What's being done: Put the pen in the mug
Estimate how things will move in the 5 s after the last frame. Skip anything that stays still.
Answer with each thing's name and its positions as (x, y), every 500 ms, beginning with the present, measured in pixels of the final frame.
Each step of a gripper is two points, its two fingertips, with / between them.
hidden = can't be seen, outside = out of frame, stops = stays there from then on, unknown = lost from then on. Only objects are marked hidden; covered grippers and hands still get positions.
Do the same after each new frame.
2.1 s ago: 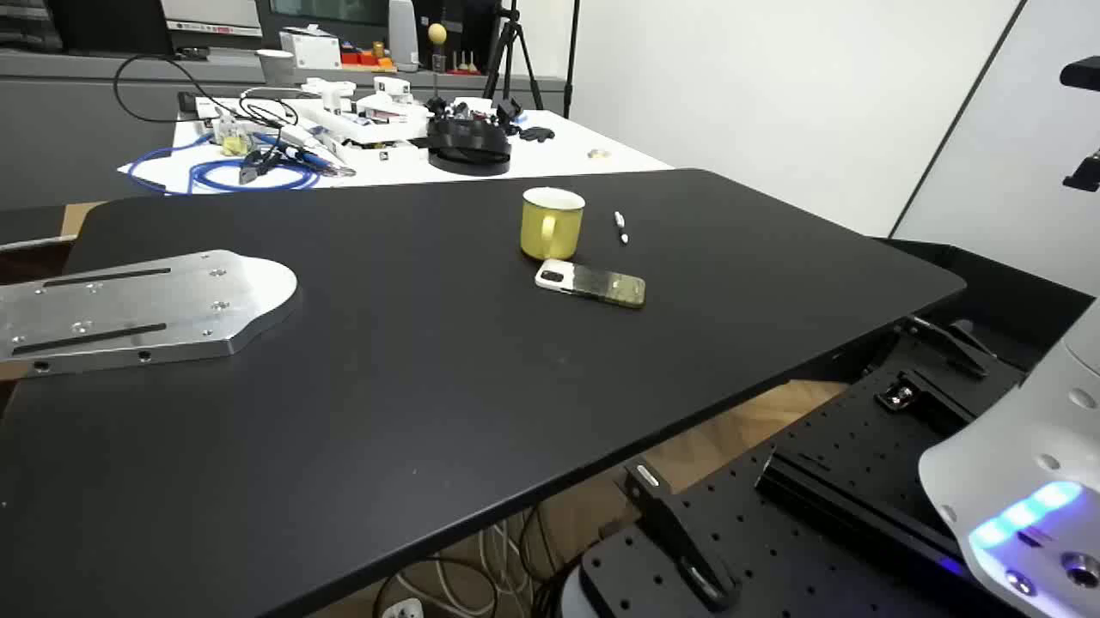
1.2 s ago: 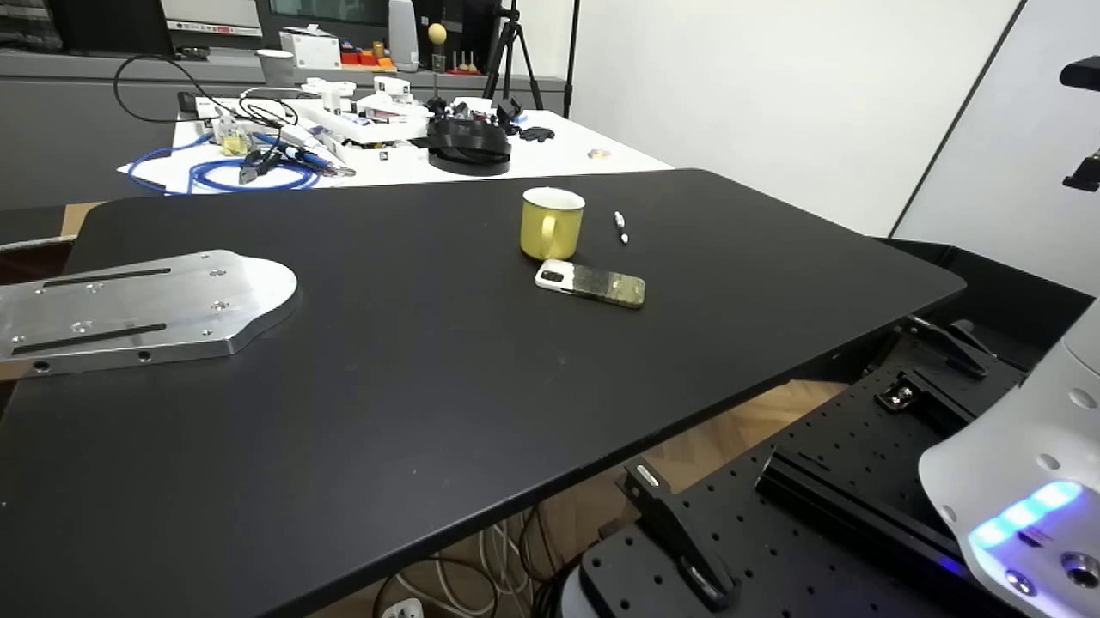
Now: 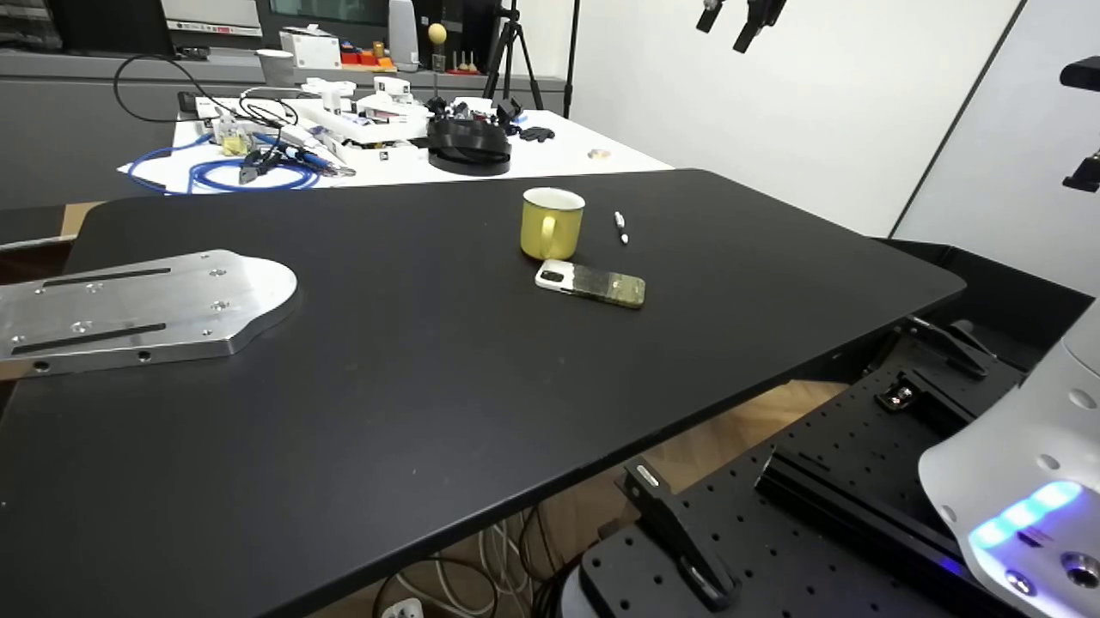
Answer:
gripper: (738, 51)/(705, 32) (671, 86)/(631, 73) (639, 126)/(596, 116) (645, 148)/(601, 140) (646, 147)/(601, 139) (644, 167)/(601, 160) (641, 194)/(598, 188) (639, 211)/(596, 206) (625, 221)/(601, 219) (617, 219)/(610, 218) (615, 204)/(607, 203)

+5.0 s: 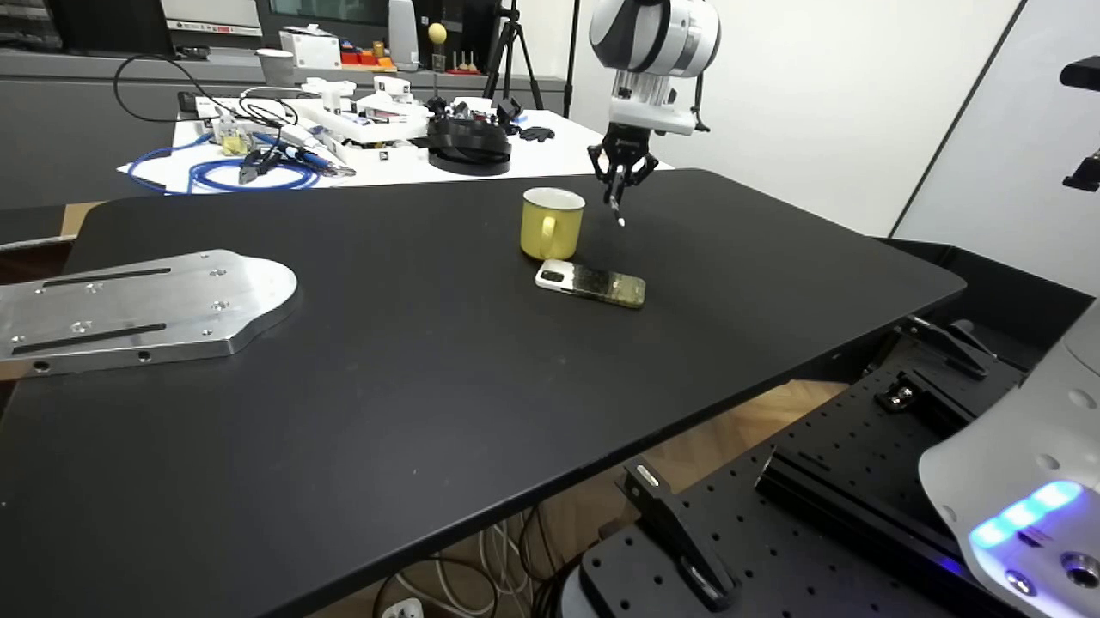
black and white pen: (615, 209) (613, 174) (608, 160) (599, 159) (587, 144) (575, 130) (561, 140) (550, 165) (543, 186) (542, 197) (542, 208)
gripper: (615, 204)/(607, 203) (612, 167)/(604, 166) (608, 154)/(600, 152) (600, 163)/(591, 161) (610, 146)/(599, 145) (586, 136)/(574, 134) (564, 155)/(553, 153) (556, 179)/(545, 177) (549, 185)/(523, 180) (555, 153)/(503, 139) (564, 119)/(509, 101)

